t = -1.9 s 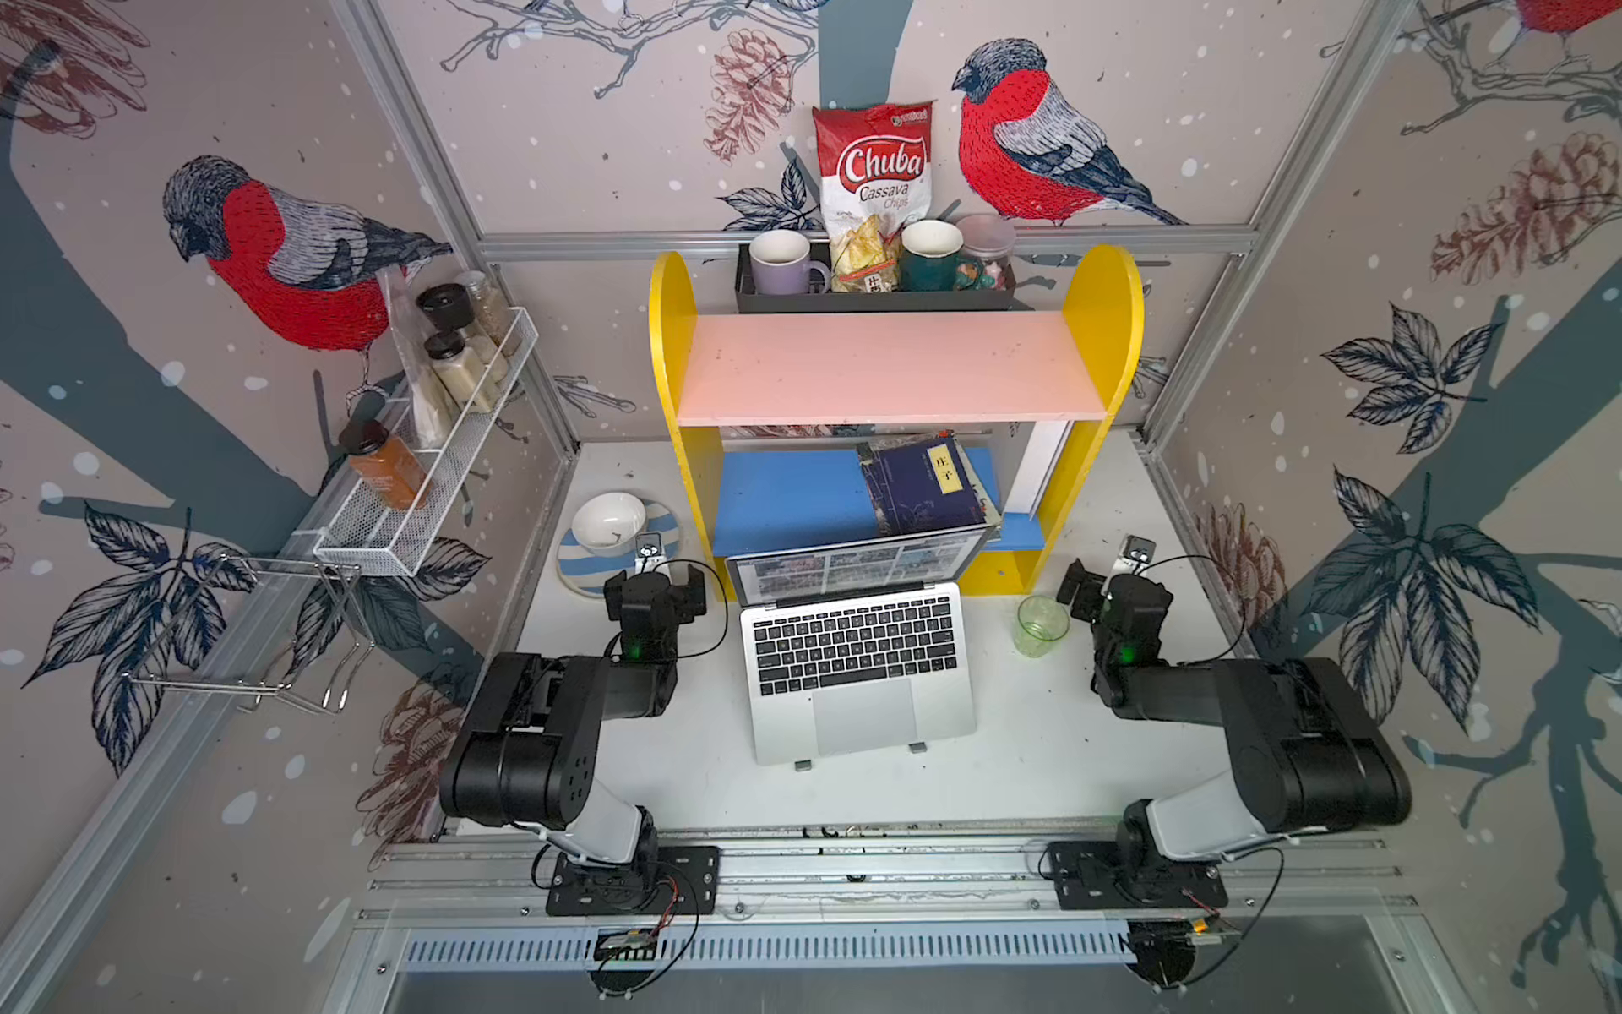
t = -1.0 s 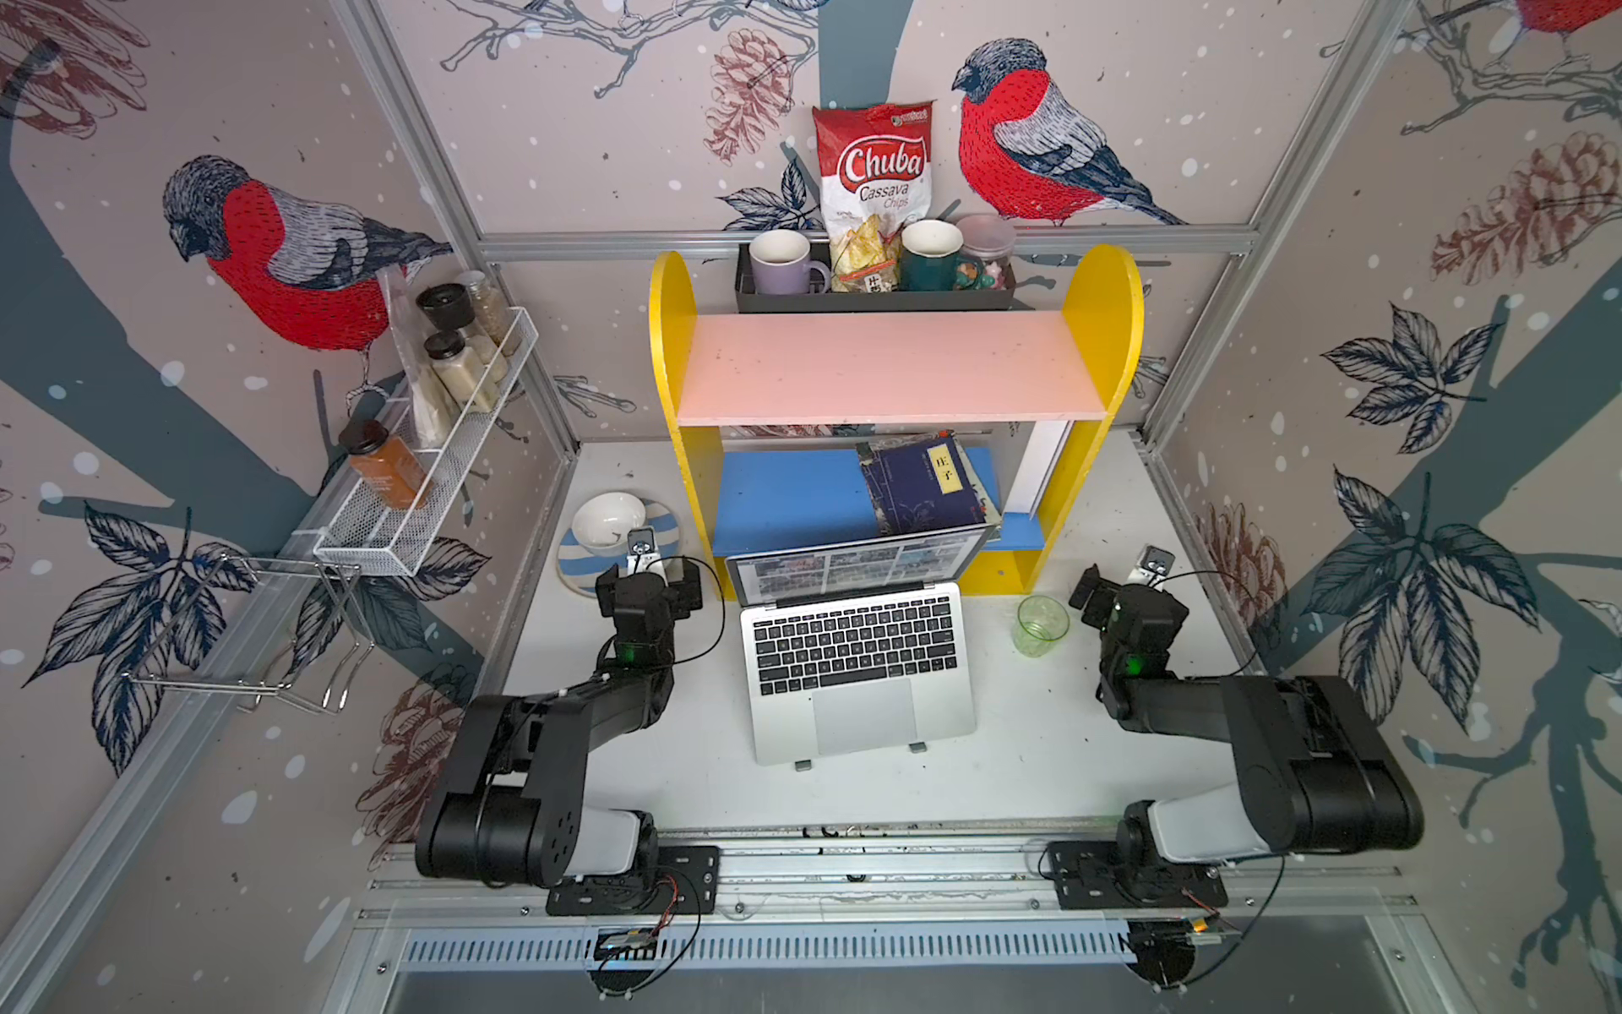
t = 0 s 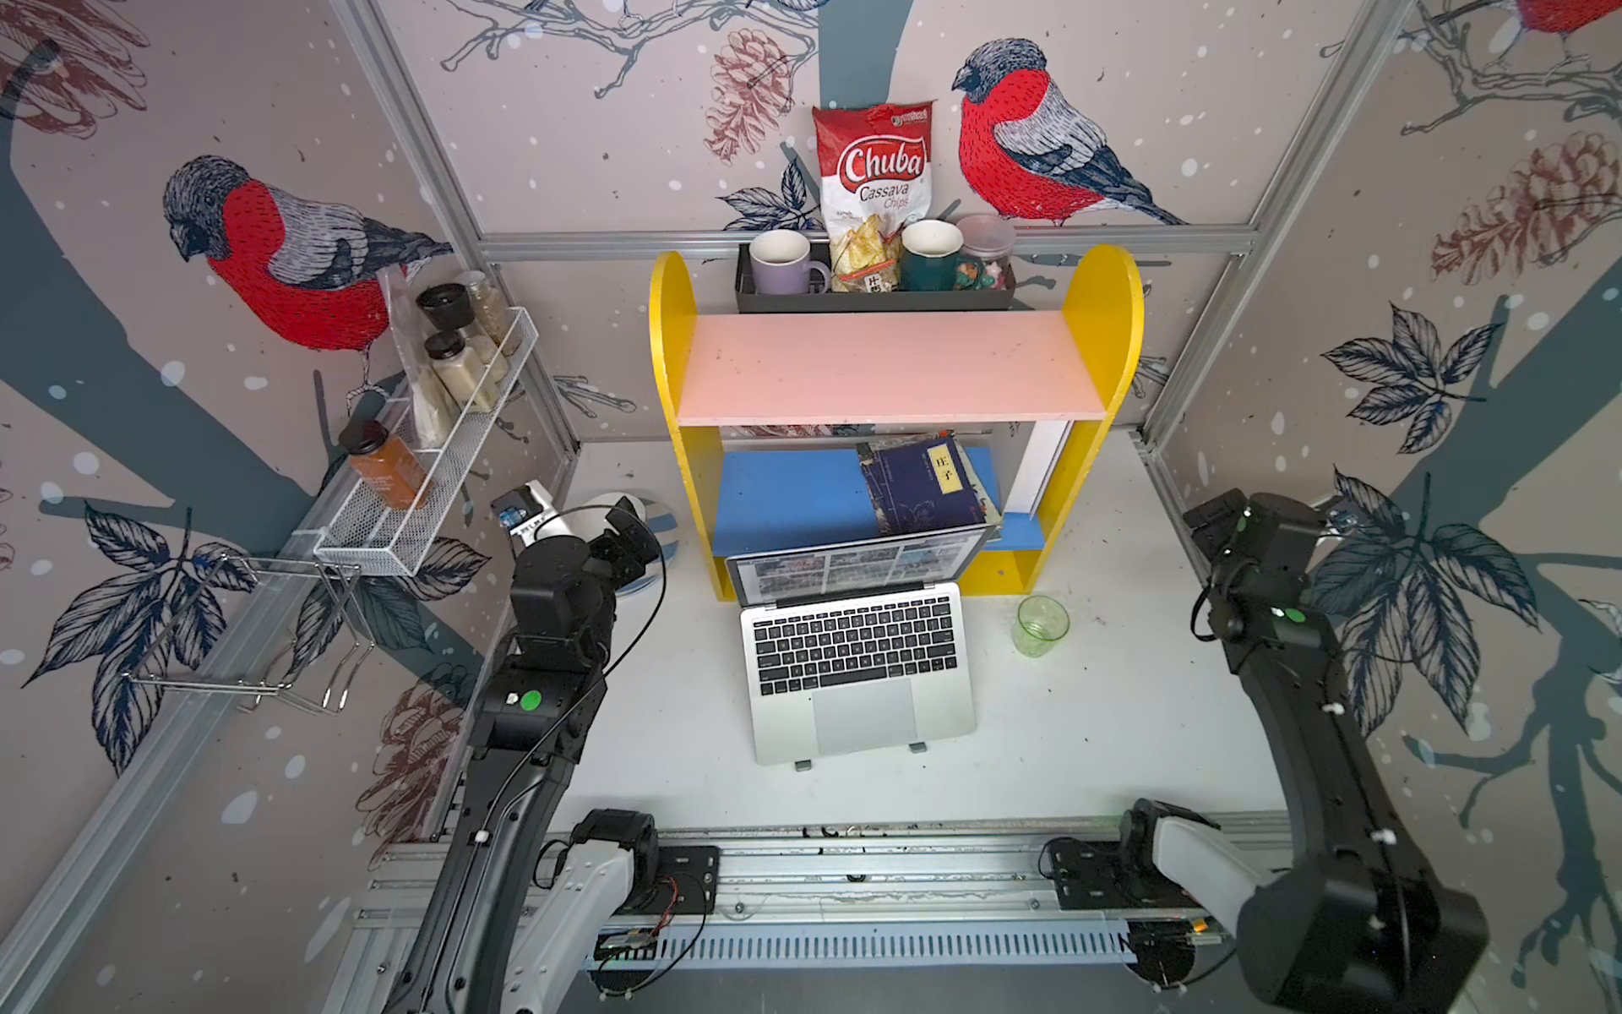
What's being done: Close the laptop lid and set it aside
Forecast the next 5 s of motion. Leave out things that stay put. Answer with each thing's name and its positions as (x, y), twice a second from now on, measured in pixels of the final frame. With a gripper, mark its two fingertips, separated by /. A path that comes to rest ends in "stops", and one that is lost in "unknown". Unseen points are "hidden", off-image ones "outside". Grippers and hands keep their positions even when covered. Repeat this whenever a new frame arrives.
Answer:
robot's left gripper: (563, 537)/(626, 502) (598, 583)/(655, 547) (626, 574)/(681, 540) (648, 579)/(703, 545) (650, 578)/(705, 544) (651, 584)/(706, 550) (652, 587)/(707, 553) stops
robot's right gripper: (1221, 499)/(1266, 556) (1108, 491)/(1141, 508) (888, 501)/(933, 488) (839, 512)/(874, 497) (839, 523)/(875, 508) (840, 537)/(875, 523) (839, 551)/(874, 535) (842, 568)/(880, 552) (840, 593)/(883, 574) (843, 613)/(889, 593) (841, 635)/(895, 612)

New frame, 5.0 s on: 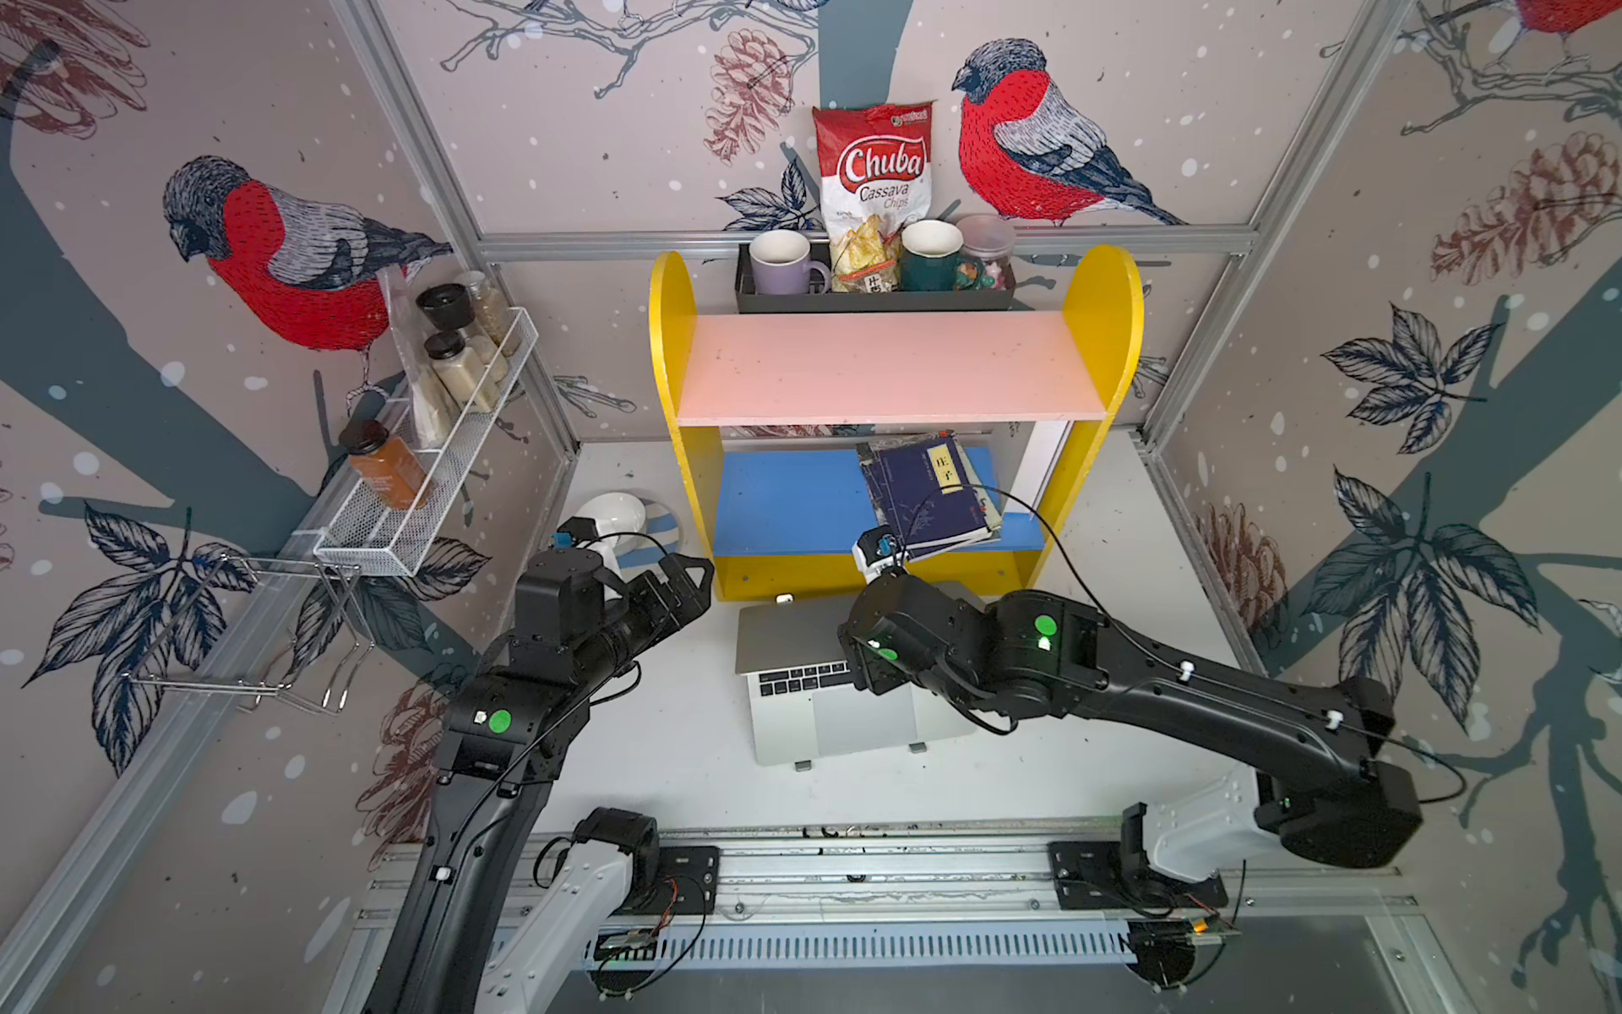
robot's left gripper: (656, 600)/(710, 565) (658, 603)/(711, 569) (660, 606)/(712, 572) (661, 609)/(713, 575) (679, 624)/(728, 590) (713, 679)/(762, 653) (712, 694)/(763, 669) (712, 696)/(764, 672) (721, 700)/(775, 681) stops
robot's right gripper: (841, 636)/(895, 613) (839, 654)/(897, 627) (840, 669)/(899, 642) (840, 686)/(899, 660) (841, 700)/(897, 673) (842, 707)/(898, 681) (843, 713)/(898, 688) (843, 717)/(897, 693) stops

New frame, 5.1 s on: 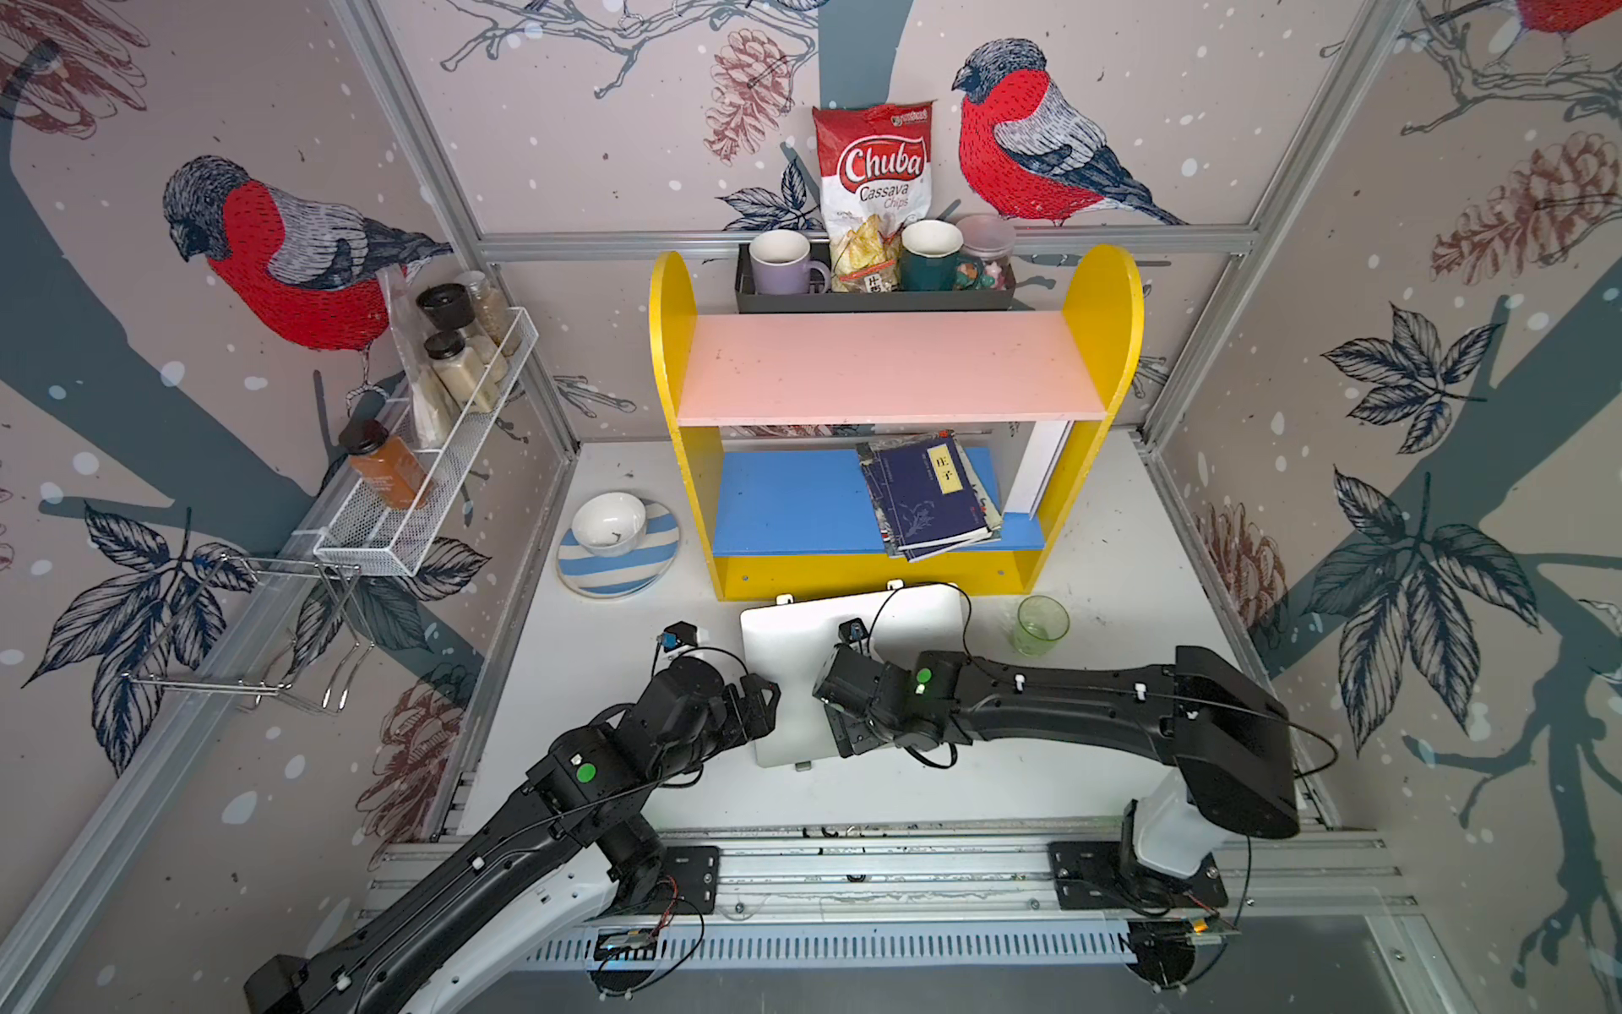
robot's left gripper: (721, 709)/(776, 691) (717, 718)/(773, 699) (729, 704)/(781, 689) (742, 691)/(788, 682) (748, 686)/(788, 679) (758, 678)/(791, 674) (762, 677)/(793, 673) (758, 673)/(791, 670) stops
robot's right gripper: (837, 722)/(889, 701) (848, 719)/(900, 699) (947, 672)/(995, 665) (962, 666)/(997, 665) (947, 665)/(976, 665) (936, 663)/(957, 662) (938, 659)/(957, 658) (936, 653)/(950, 651) (933, 649)/(946, 648) stops

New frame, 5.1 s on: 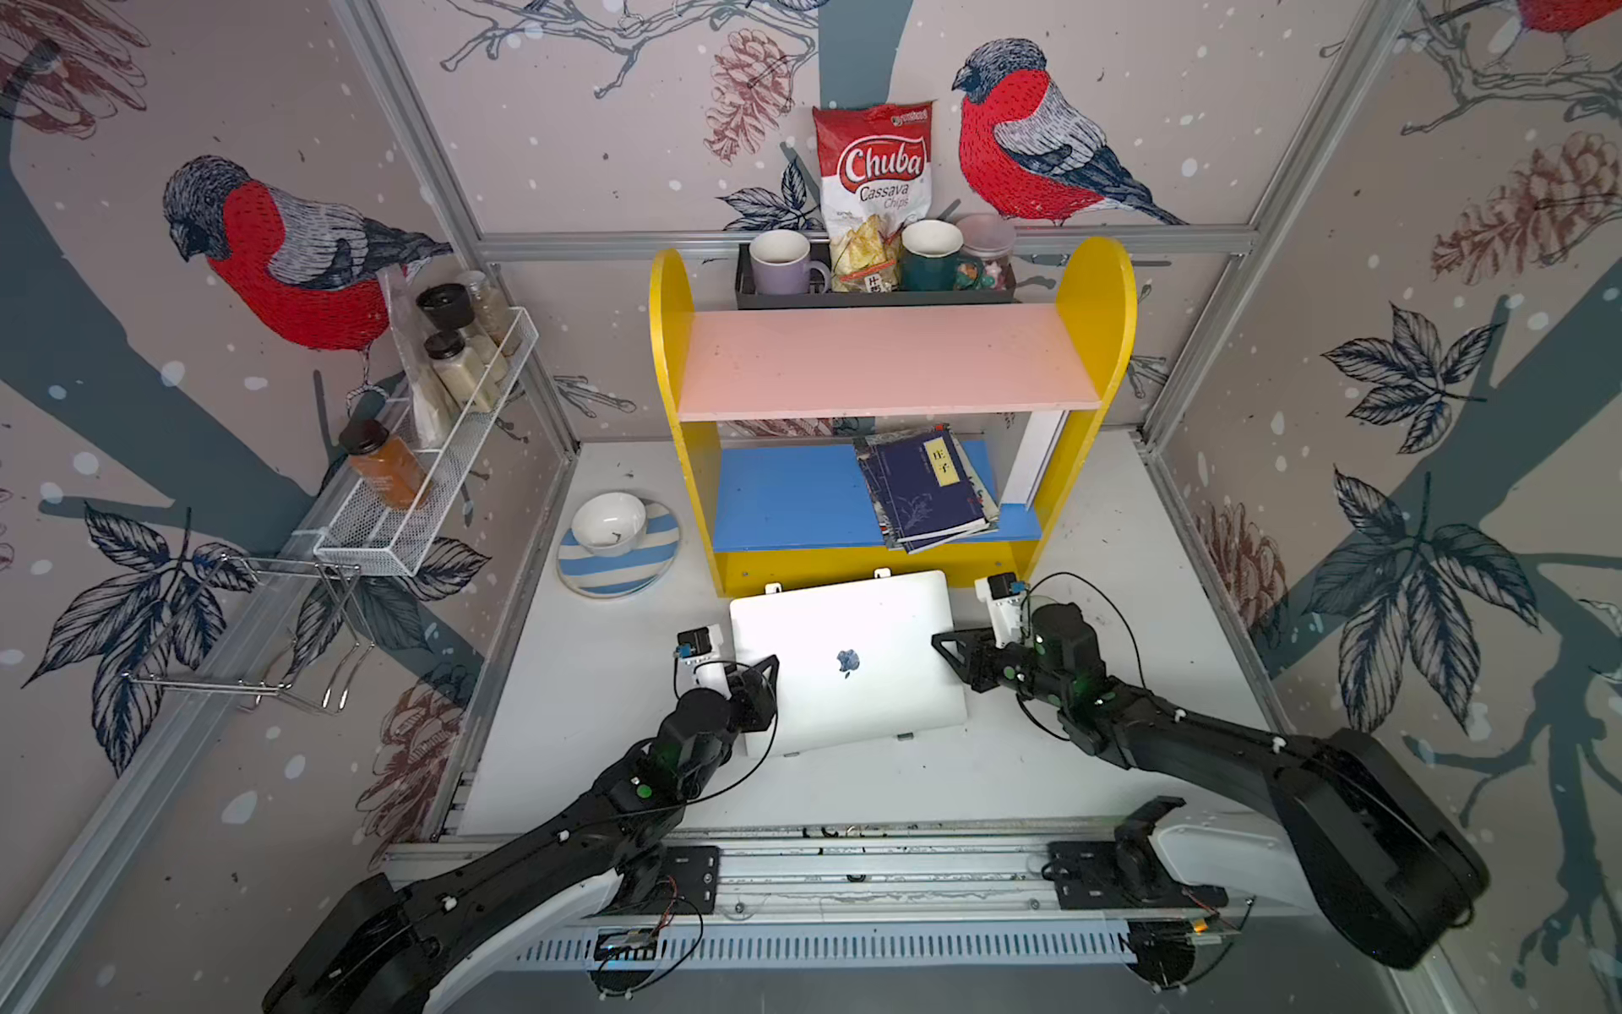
robot's left gripper: (752, 665)/(779, 662) (751, 661)/(777, 658) (749, 661)/(775, 658) (748, 658)/(772, 655) (748, 658)/(768, 654) (785, 650)/(788, 649) (790, 660)/(794, 660) (779, 661)/(782, 661) (766, 657)/(769, 657) (758, 652)/(760, 651) (754, 648)/(755, 646)

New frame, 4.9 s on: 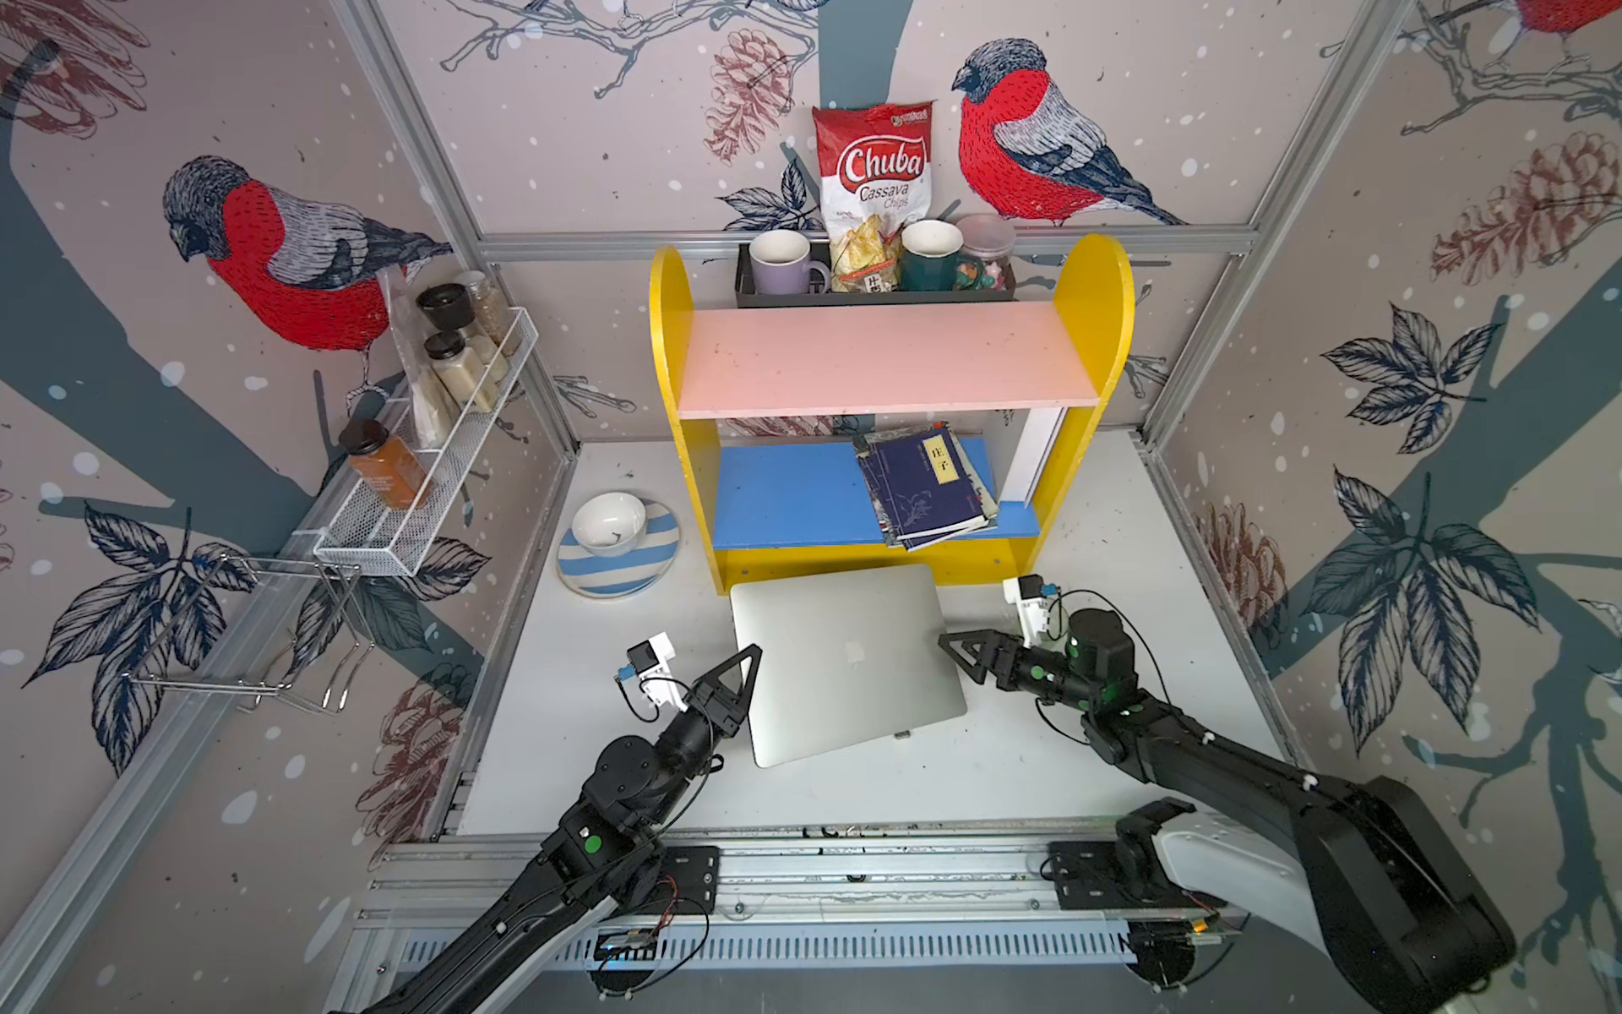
silver laptop: (849, 659) (852, 649) (854, 634) (855, 612) (871, 565) (892, 506) (907, 474) (922, 441) (928, 419) stops
robot's left gripper: (755, 649)/(756, 647) (751, 644)/(752, 642) (744, 636)/(744, 634) (737, 621)/(736, 619) (749, 562)/(749, 559) (764, 501)/(763, 498) (782, 456)/(781, 452) (796, 418)/(795, 412) (800, 408)/(792, 382) (805, 412)/(794, 379) (801, 425)/(789, 394)
robot's right gripper: (941, 640)/(963, 643) (947, 629)/(960, 632) (953, 627)/(956, 628) (964, 615)/(964, 615) (993, 566)/(992, 568) (1023, 512)/(1021, 515) (1038, 462)/(1036, 466) (1046, 440)/(1044, 445) (1051, 435)/(1048, 442) stops

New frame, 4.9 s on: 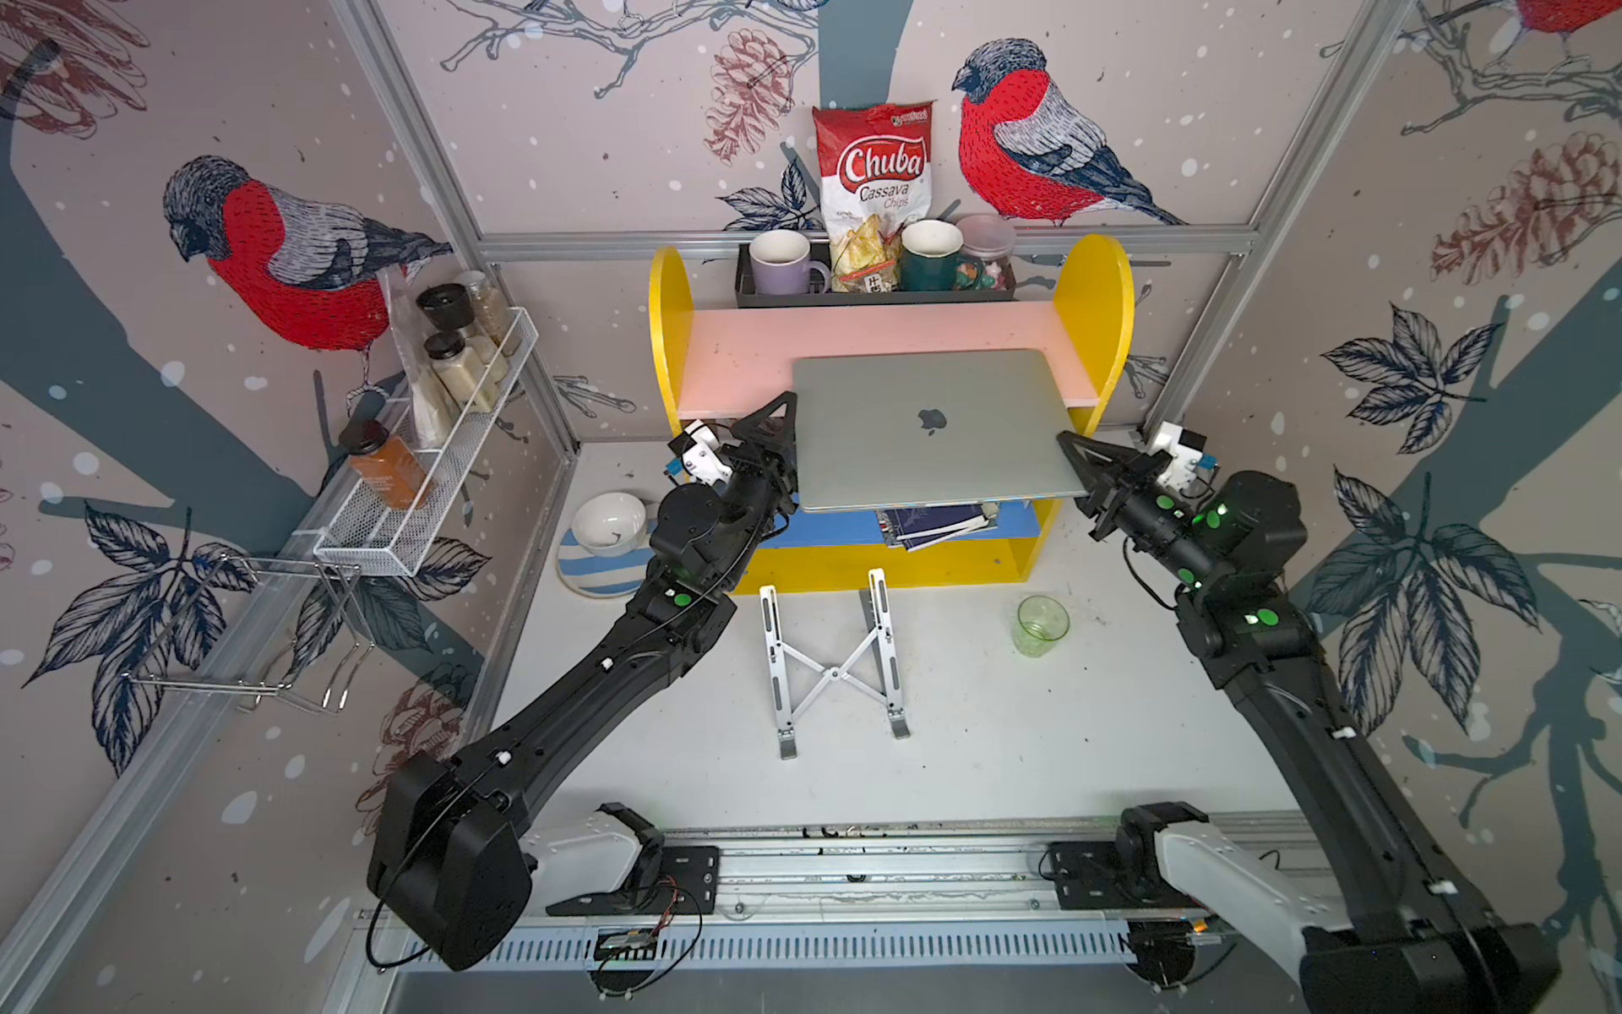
silver laptop: (933, 428) (928, 423) (910, 411) (906, 403) (908, 389) (904, 381) (912, 373) (912, 368) (901, 367) stops
robot's left gripper: (802, 426)/(791, 394) (796, 423)/(783, 392) (786, 427)/(776, 397) (785, 434)/(777, 407) (794, 431)/(788, 409) (799, 428)/(798, 422) (807, 413)/(805, 406) (801, 406)/(800, 399) (786, 407)/(785, 401) (782, 422)/(768, 375) (784, 459)/(777, 420)
robot's right gripper: (1061, 437)/(1058, 443) (1056, 427)/(1053, 434) (1040, 403)/(1038, 410) (1047, 393)/(1045, 401) (1036, 387)/(1034, 394) (1030, 375)/(1028, 383) (1033, 337)/(1020, 382) (1037, 334)/(1022, 392) (1018, 382)/(1016, 395) stops

